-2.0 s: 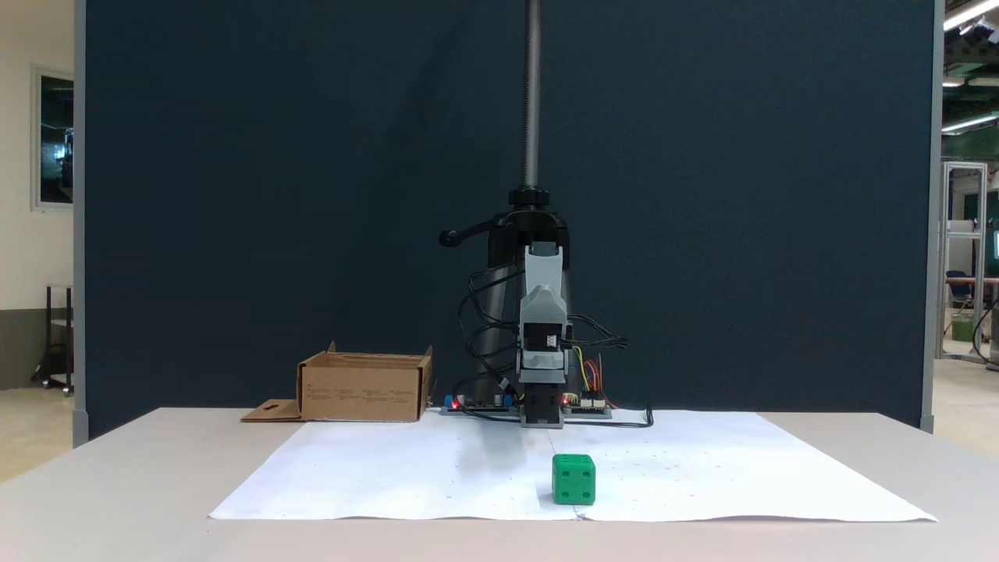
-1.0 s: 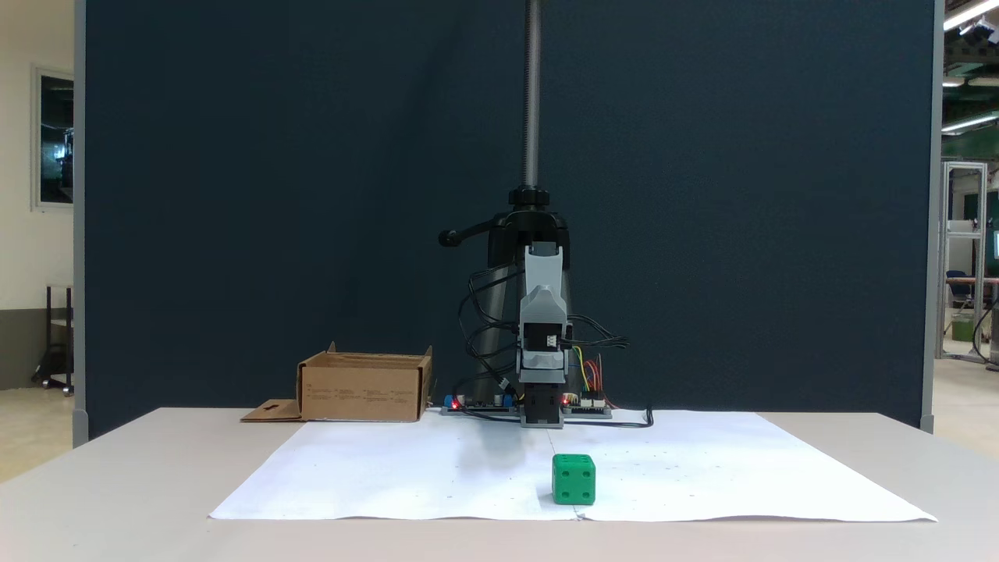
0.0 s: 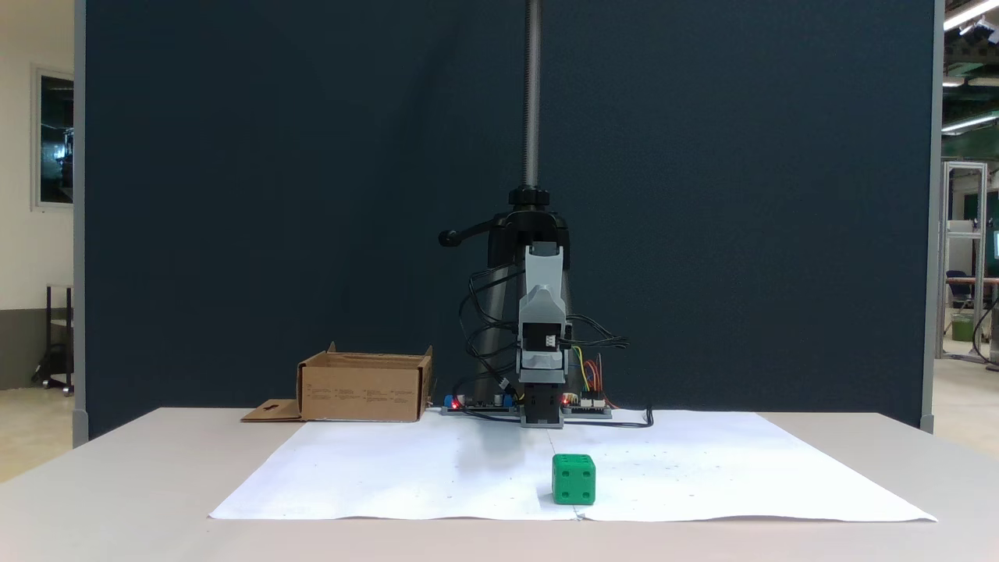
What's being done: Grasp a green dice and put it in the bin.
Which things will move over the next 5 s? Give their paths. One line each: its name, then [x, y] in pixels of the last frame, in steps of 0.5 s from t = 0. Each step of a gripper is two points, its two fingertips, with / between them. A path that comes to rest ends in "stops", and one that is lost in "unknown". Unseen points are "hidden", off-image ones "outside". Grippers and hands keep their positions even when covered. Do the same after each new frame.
green dice: [573, 479] [573, 479] [573, 479] [573, 479] [573, 479] [573, 479] [573, 479] [573, 479] [573, 478] [561, 466] [530, 436]
gripper: [540, 284]/[543, 337] [540, 273]/[543, 324] [547, 271]/[550, 322] [559, 376]/[560, 399] [570, 430]/[572, 422] [574, 447]/[576, 439] [575, 475]/[577, 461] [574, 497]/[576, 478] [574, 512]/[576, 491] [574, 515]/[576, 498] [574, 513]/[576, 501]

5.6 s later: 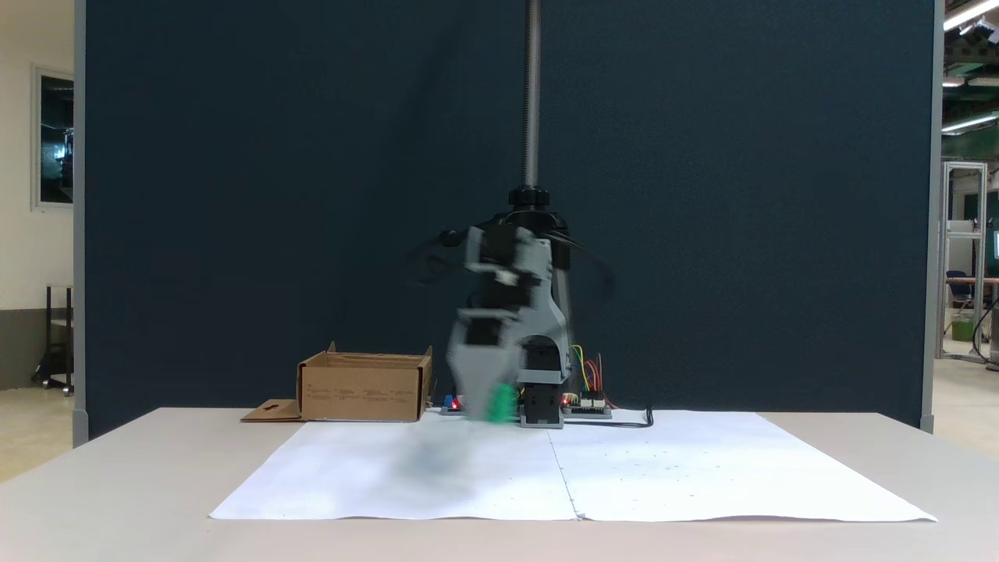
green dice: [493, 400] [370, 325] [336, 303] [353, 333] [363, 349] hidden hidden hidden hidden hidden hidden
gripper: [499, 444]/[510, 442] [325, 324]/[349, 335] [300, 293]/[320, 305] [326, 329]/[345, 337] [331, 344]/[350, 351] [327, 341]/[362, 352] [295, 277]/[327, 303] [339, 255]/[365, 296] [514, 331]/[521, 367] [547, 360]/[548, 400] [543, 374]/[544, 417]

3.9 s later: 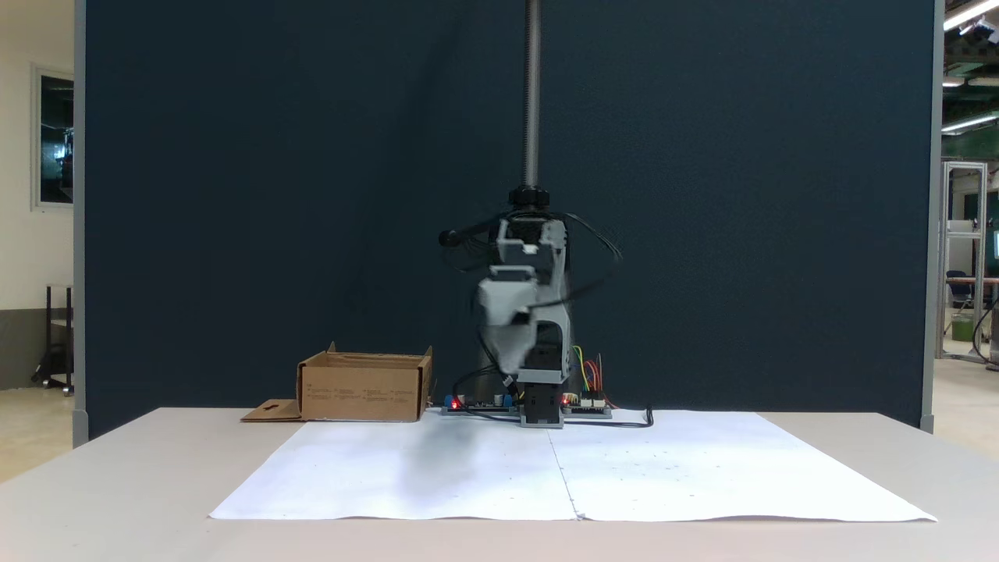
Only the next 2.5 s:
gripper: [487, 316]/[499, 353] [546, 360]/[547, 398] [540, 372]/[542, 414] [549, 334]/[550, 385] [548, 296]/[550, 349] [548, 295]/[550, 349]

